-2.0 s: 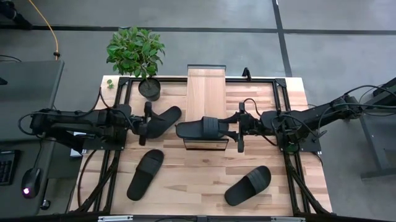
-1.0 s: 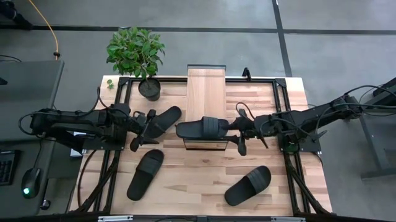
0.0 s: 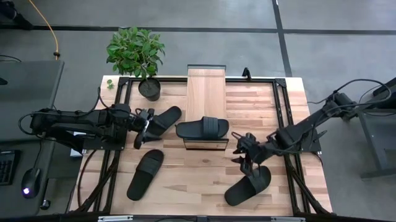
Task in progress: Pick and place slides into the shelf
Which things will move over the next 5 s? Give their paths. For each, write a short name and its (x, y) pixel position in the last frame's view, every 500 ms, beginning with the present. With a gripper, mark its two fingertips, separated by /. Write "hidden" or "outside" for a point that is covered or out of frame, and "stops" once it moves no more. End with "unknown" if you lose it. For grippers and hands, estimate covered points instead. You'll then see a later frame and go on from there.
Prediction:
robot's left gripper: (166, 129)/(163, 138) (166, 127)/(164, 136) (166, 127)/(164, 136) (166, 126)/(164, 135) (166, 126)/(164, 135) (167, 122)/(166, 131) (167, 120)/(166, 129) stops
robot's right gripper: (232, 161)/(233, 154) (235, 170)/(236, 164) (235, 173)/(237, 166) (236, 174)/(239, 166) (243, 175)/(247, 169) (248, 179)/(253, 173) (247, 184)/(252, 179) (247, 184)/(251, 178) (249, 182)/(254, 177) (248, 182)/(252, 176) (253, 184)/(258, 178)

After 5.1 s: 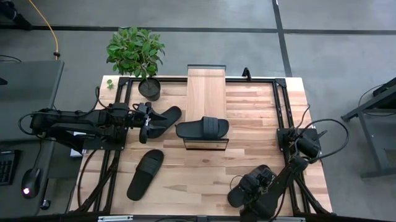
black slide sandal: (249, 186) (249, 186) (249, 184) (248, 182) (244, 182) (237, 182) (230, 183) (226, 176) (217, 175) (210, 171) (202, 168)
robot's right gripper: (254, 184)/(259, 178) (256, 187)/(260, 182) (258, 186)/(259, 185) (255, 181)/(255, 181) (254, 178)/(254, 178) (246, 176)/(246, 176) (237, 175)/(237, 175) (233, 169)/(233, 169) (222, 166)/(222, 166) (212, 165)/(212, 165) (208, 157)/(208, 157)

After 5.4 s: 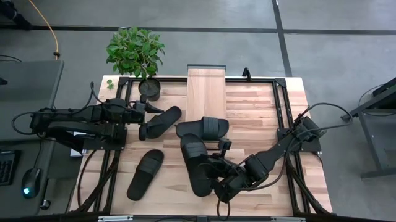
black slide sandal: (196, 165) (193, 146) (193, 126) (195, 112) (193, 106) (190, 104) (186, 104) (186, 104) (185, 103) (184, 103) (183, 105)
robot's left gripper: (164, 112)/(164, 123) (164, 112)/(164, 123) (164, 111)/(164, 123) (165, 109)/(165, 122) (165, 111)/(164, 122) (168, 117)/(169, 128) (174, 114)/(176, 125) (181, 122)/(181, 133) (183, 116)/(185, 126) (181, 113)/(183, 122) (181, 116)/(181, 118)
robot's right gripper: (201, 154)/(201, 154) (197, 139)/(197, 139) (200, 114)/(200, 114) (201, 100)/(201, 100) (201, 92)/(201, 92) (194, 93)/(194, 93) (191, 95)/(191, 95) (191, 92)/(191, 92) (191, 93)/(191, 93) (191, 93)/(191, 93) (188, 97)/(188, 97)

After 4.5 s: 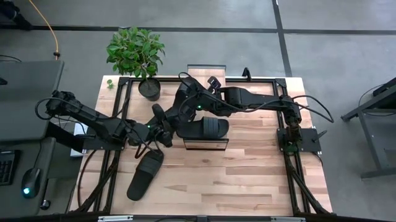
black slide sandal: (184, 103) (183, 105) (176, 100) (183, 106) (186, 105) (181, 100) (176, 100) (172, 92) (172, 92) (174, 93) (177, 94)
robot's left gripper: (181, 113)/(183, 122) (181, 116)/(181, 118) (177, 111)/(178, 113) (183, 118)/(183, 120) (184, 110)/(184, 113) (177, 105)/(176, 109) (166, 107)/(165, 111) (163, 100)/(164, 105) (161, 106)/(163, 110) (160, 107)/(163, 112) (166, 107)/(169, 111)
robot's right gripper: (191, 93)/(191, 93) (188, 97)/(188, 97) (183, 100)/(186, 94) (186, 97)/(190, 88) (195, 99)/(198, 90) (202, 95)/(206, 88) (207, 86)/(213, 81) (208, 72)/(213, 69) (205, 71)/(208, 69) (196, 77)/(197, 75) (190, 84)/(191, 82)

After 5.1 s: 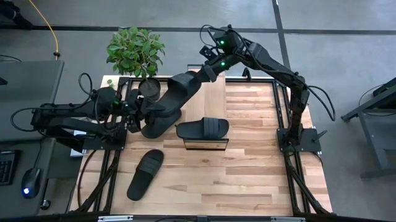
black slide sandal: (177, 94) (177, 90) (180, 84) (188, 77) (210, 65) (235, 53) (228, 67) (222, 77) (217, 86) (212, 94) (208, 100)
robot's left gripper: (166, 107)/(168, 111) (166, 99)/(169, 104) (165, 89)/(170, 100) (164, 83)/(169, 99) (159, 85)/(164, 100) (159, 86)/(164, 101) (160, 87)/(164, 103) (161, 88)/(164, 104) (164, 90)/(167, 106) (167, 90)/(170, 106) (167, 90)/(170, 106)
robot's right gripper: (190, 84)/(191, 82) (190, 80)/(190, 80) (192, 75)/(192, 75) (201, 68)/(201, 68) (214, 63)/(214, 63) (241, 55)/(241, 55) (241, 70)/(241, 70) (235, 84)/(235, 84) (234, 95)/(234, 95) (226, 99)/(226, 99) (219, 105)/(219, 105)

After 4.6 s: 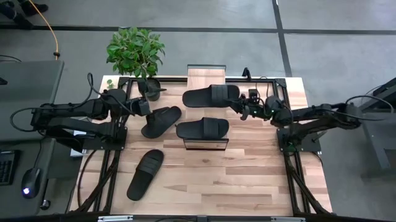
black slide sandal: (211, 96) (208, 101) (205, 105) (205, 106) (204, 108) (205, 109) stops
robot's left gripper: (167, 90)/(170, 106) (167, 90)/(170, 106) (167, 90)/(170, 106) (167, 90)/(170, 106) (167, 90)/(170, 106) (167, 90)/(170, 106) (167, 90)/(170, 106) (167, 90)/(170, 107) (168, 96)/(170, 112) (171, 105)/(172, 120) (173, 103)/(174, 118)
robot's right gripper: (224, 100)/(224, 100) (218, 106)/(218, 106) (217, 108)/(217, 108) (216, 111)/(217, 109) (216, 114)/(216, 112) (218, 114)/(218, 112) (222, 114)/(222, 112) (226, 112)/(227, 110) (233, 107)/(234, 103) (233, 107)/(234, 103) (233, 110)/(233, 106)

